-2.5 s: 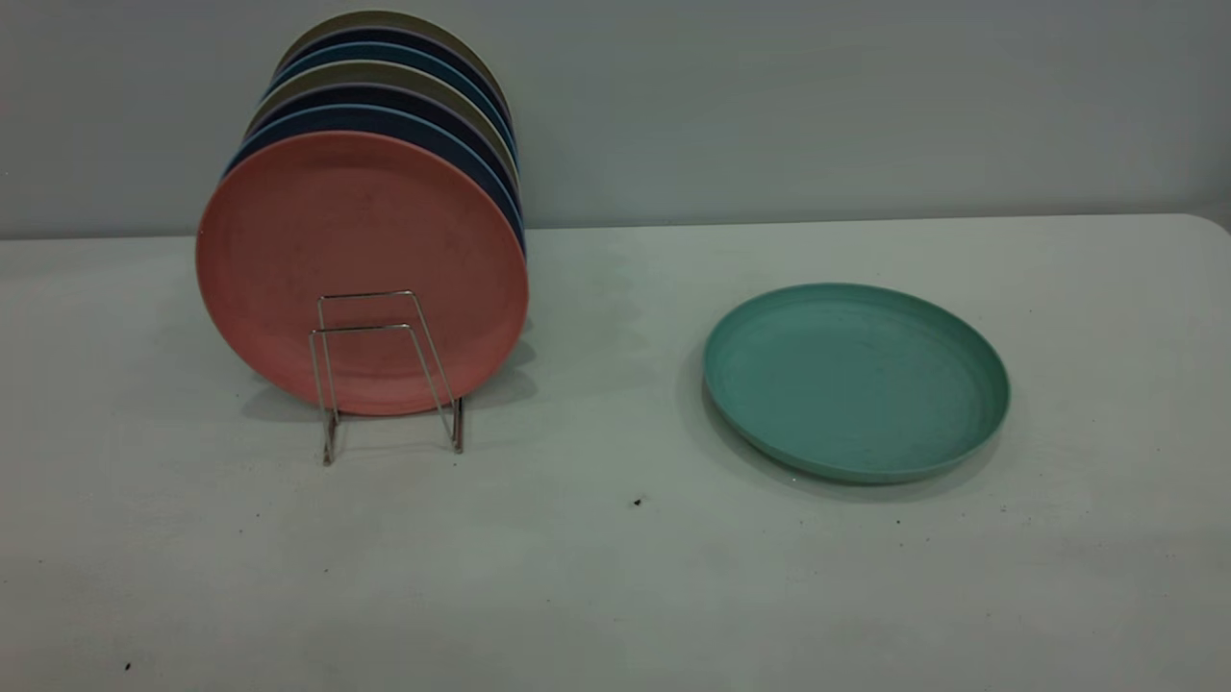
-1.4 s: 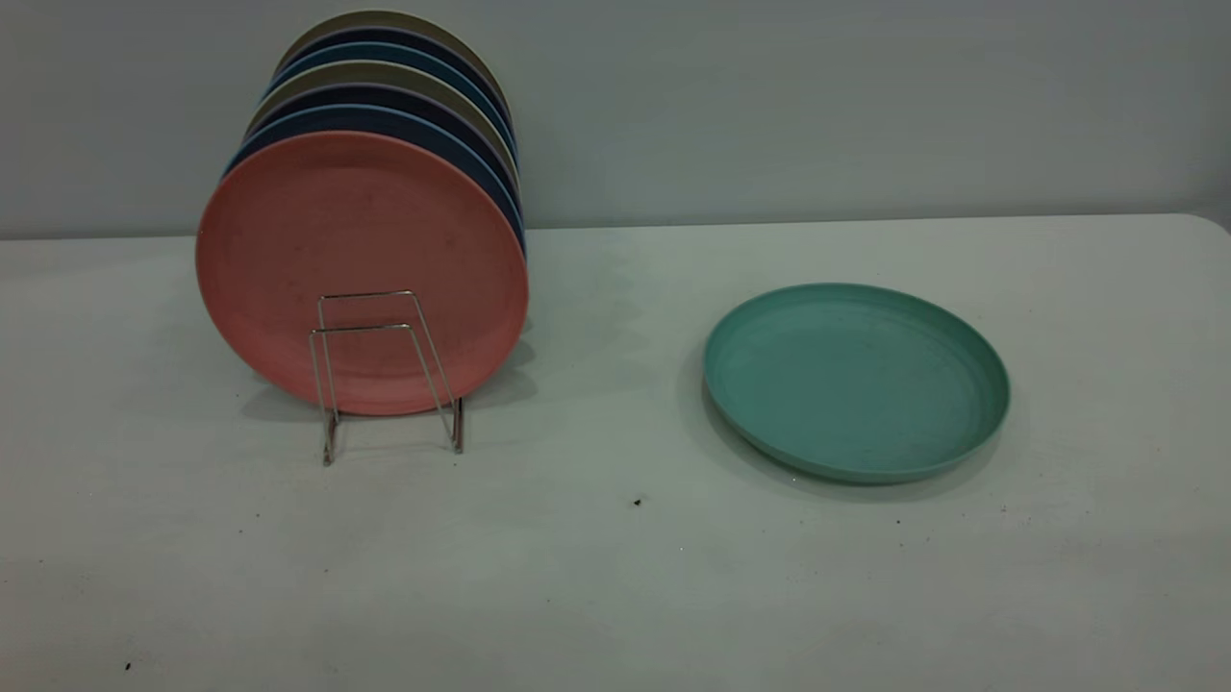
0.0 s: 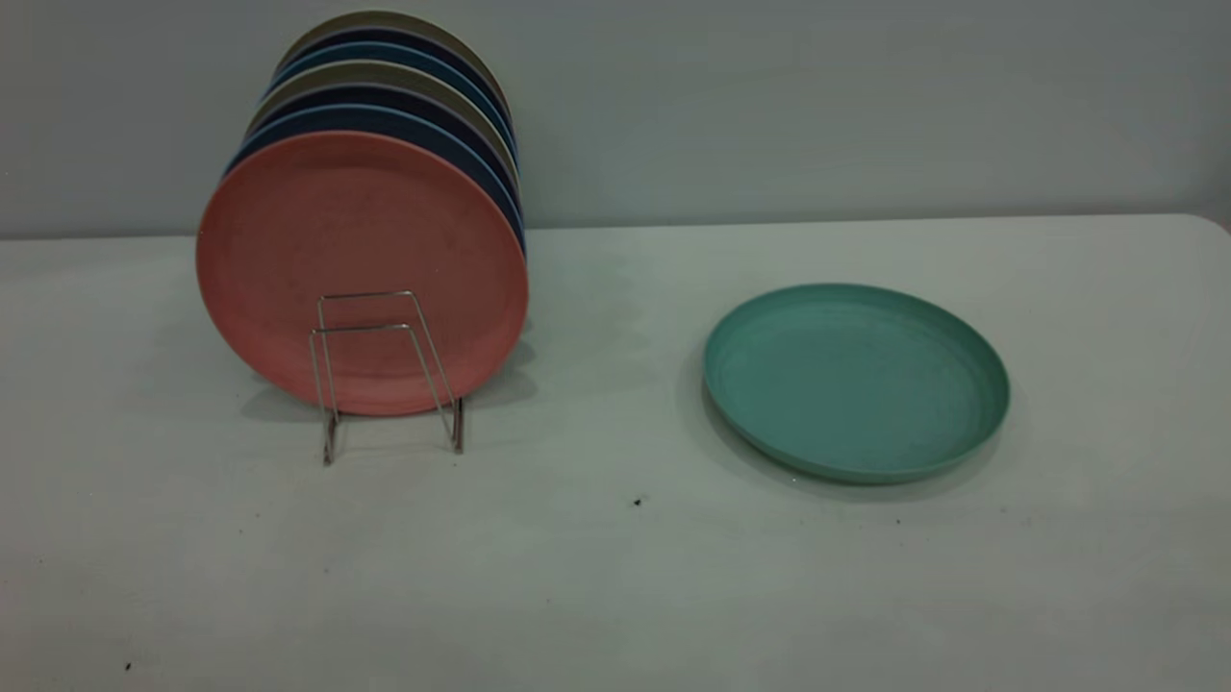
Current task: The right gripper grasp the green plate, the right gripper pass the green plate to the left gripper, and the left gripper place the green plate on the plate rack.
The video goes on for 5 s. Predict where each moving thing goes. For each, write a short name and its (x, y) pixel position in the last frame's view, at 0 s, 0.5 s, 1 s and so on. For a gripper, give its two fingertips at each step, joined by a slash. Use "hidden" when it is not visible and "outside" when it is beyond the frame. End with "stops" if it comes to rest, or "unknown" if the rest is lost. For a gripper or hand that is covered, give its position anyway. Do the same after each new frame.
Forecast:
green plate: (856, 383) (856, 383) (856, 383) (856, 383) (856, 383) (856, 383) (853, 382) (846, 383) (841, 391) (762, 360) (643, 352)
robot's left gripper: outside outside outside outside outside outside outside outside outside (187, 286)/(244, 227) (271, 350)/(322, 291)
robot's right gripper: outside outside (1212, 111)/outside (1117, 206)/(1180, 240) (1062, 354)/(1116, 383) (1027, 375)/(1075, 409) (962, 388)/(1007, 421) (964, 405)/(971, 409) (981, 384)/(982, 384) (884, 330)/(885, 330) (785, 313)/(787, 314)

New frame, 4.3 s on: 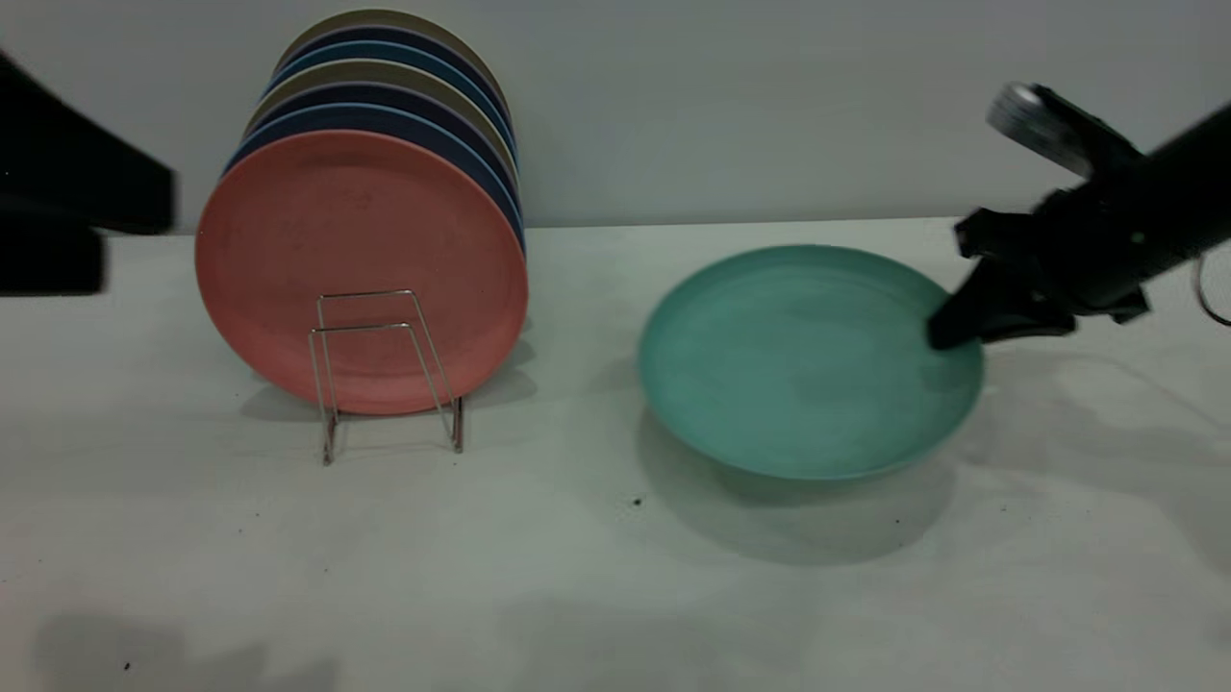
green plate: (810, 363) (679, 354) (580, 348) (498, 321) (416, 294) (343, 251) (277, 194) (210, 137) (270, 141) (316, 170) (326, 234)
robot's left gripper: (109, 263)/(172, 205) (258, 351)/(310, 293) (277, 318)/(325, 255) (278, 312)/(325, 249) (295, 267)/(306, 251) (274, 249)/(287, 241) (201, 166)/(208, 172) (204, 1)/(201, 20) (285, 23)/(286, 41) (322, 73)/(322, 90) (333, 144)/(333, 161)
robot's right gripper: (938, 339)/(939, 340) (813, 314)/(814, 315) (729, 314)/(731, 315) (630, 286)/(632, 288) (583, 237)/(590, 245) (605, 262)/(659, 296) (820, 252)/(857, 285) (859, 252)/(894, 285) (860, 257)/(895, 290) (865, 268)/(899, 298) (867, 272)/(902, 301)

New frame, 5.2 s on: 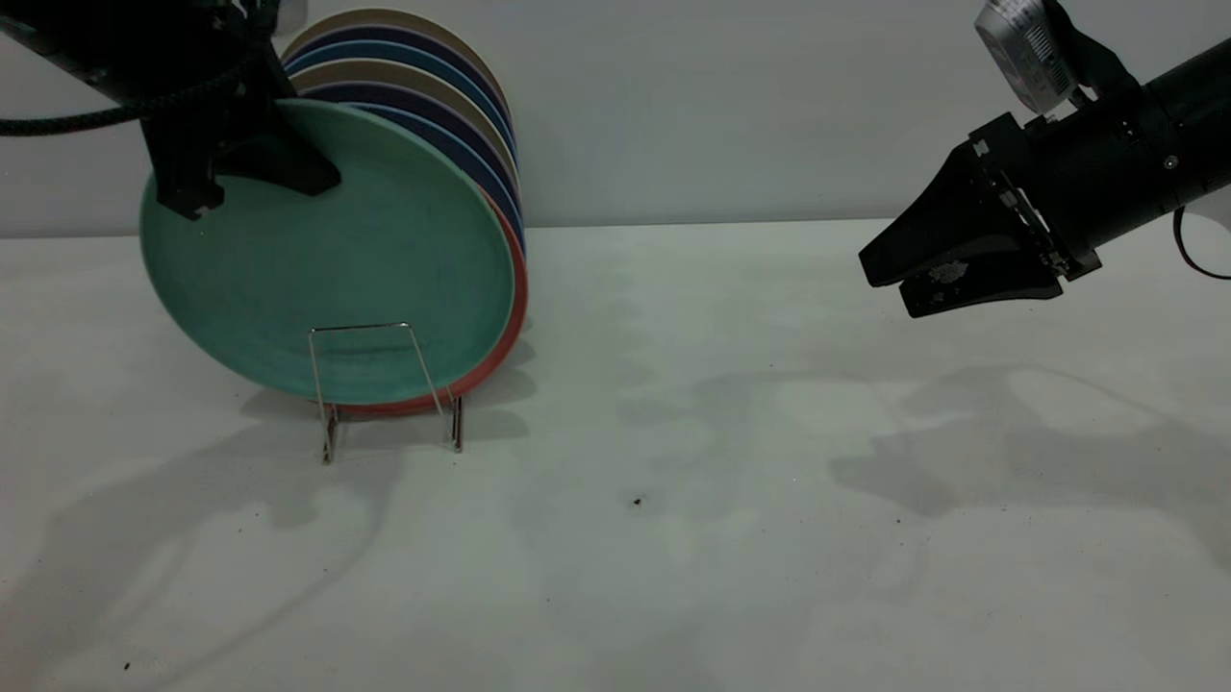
green plate: (329, 252) (337, 294) (354, 304) stops
robot's left gripper: (336, 160)/(336, 176) (335, 156)/(336, 182) (330, 115)/(330, 152) outside/(241, 7) outside/(5, 2) outside outside outside outside outside outside
robot's right gripper: (868, 274)/(903, 303) (868, 275)/(904, 303) (869, 275)/(904, 304) (869, 275)/(904, 304) (930, 290)/(987, 288) outside outside outside outside outside outside

